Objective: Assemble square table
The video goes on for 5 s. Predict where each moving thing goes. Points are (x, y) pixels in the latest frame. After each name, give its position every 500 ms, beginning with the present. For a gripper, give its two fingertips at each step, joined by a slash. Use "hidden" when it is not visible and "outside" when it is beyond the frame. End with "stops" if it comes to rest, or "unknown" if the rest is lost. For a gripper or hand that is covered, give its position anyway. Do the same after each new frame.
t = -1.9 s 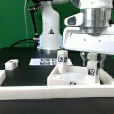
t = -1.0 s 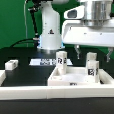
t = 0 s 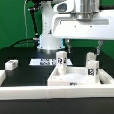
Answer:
gripper: (74, 53)/(95, 54) (53, 50)/(73, 51) (40, 51)/(59, 52) (23, 52)/(41, 53) (22, 52)/(39, 53) (25, 52)/(41, 53) (22, 52)/(38, 53) (10, 52)/(26, 53) (3, 52)/(19, 53) outside/(13, 57) outside/(14, 59)

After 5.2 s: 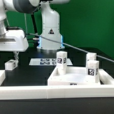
white table leg: (12, 65) (12, 65) (12, 65) (12, 65) (12, 65) (13, 65) (13, 59) (15, 51) (18, 52) (24, 53) (30, 54)
gripper: outside/(14, 60) (3, 59)/(16, 60) (3, 64)/(16, 64) (4, 65)/(17, 65) (6, 66)/(17, 66) (8, 66)/(15, 66) (8, 59)/(15, 59) (12, 49)/(20, 50) (15, 48)/(24, 49) (21, 47)/(30, 48) (29, 49)/(39, 50)

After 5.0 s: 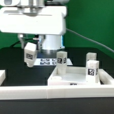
white table leg: (30, 54) (38, 55) (44, 55) (46, 55) (46, 54) (44, 55) (49, 60) (52, 61) (51, 61) (51, 60) (52, 64)
gripper: (29, 49)/(39, 50) (41, 49)/(51, 49) (41, 48)/(50, 47) (42, 47)/(52, 46) (42, 45)/(52, 44) (40, 46)/(50, 46) (47, 52)/(57, 52) (50, 55)/(60, 54) (47, 52)/(57, 51) (47, 52)/(57, 50) (46, 58)/(55, 56)

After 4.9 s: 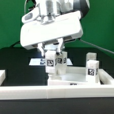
white table leg: (51, 64) (56, 64) (57, 64) (56, 64) (57, 65) (60, 66) (63, 66) (64, 66) (63, 67) stops
white square tabletop: (75, 77) (75, 77) (75, 77) (75, 77) (75, 77) (77, 77) (80, 76) stops
white table leg: (92, 72) (92, 72) (92, 72) (92, 72) (93, 72) (95, 71) (99, 69) stops
gripper: (46, 55)/(56, 53) (47, 58)/(57, 56) (55, 57)/(64, 55) (51, 57)/(61, 55) (52, 59)/(61, 57) (57, 60)/(66, 58) (60, 60)/(69, 58) (60, 60)/(69, 58) (56, 62)/(74, 58) stops

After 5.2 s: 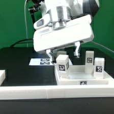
gripper: (55, 62)/(74, 58) (54, 62)/(72, 57) (55, 62)/(72, 57) (57, 61)/(75, 55) (54, 60)/(73, 55) (55, 60)/(74, 55) (50, 61)/(69, 58) (51, 61)/(71, 58) (53, 63)/(73, 60) stops

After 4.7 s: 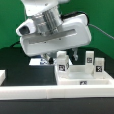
white table leg: (63, 67) (63, 67) (64, 67) (64, 67) (65, 66) (65, 66) (65, 66) (67, 66) (68, 66) stops
gripper: (53, 64)/(73, 60) (53, 64)/(73, 60) (60, 63)/(69, 61) (61, 62)/(70, 60) (61, 61)/(70, 60) (61, 61)/(70, 60) (62, 61)/(68, 61) (66, 60)/(70, 61) (68, 60)/(71, 62) (64, 60)/(76, 60) (59, 59)/(79, 58)

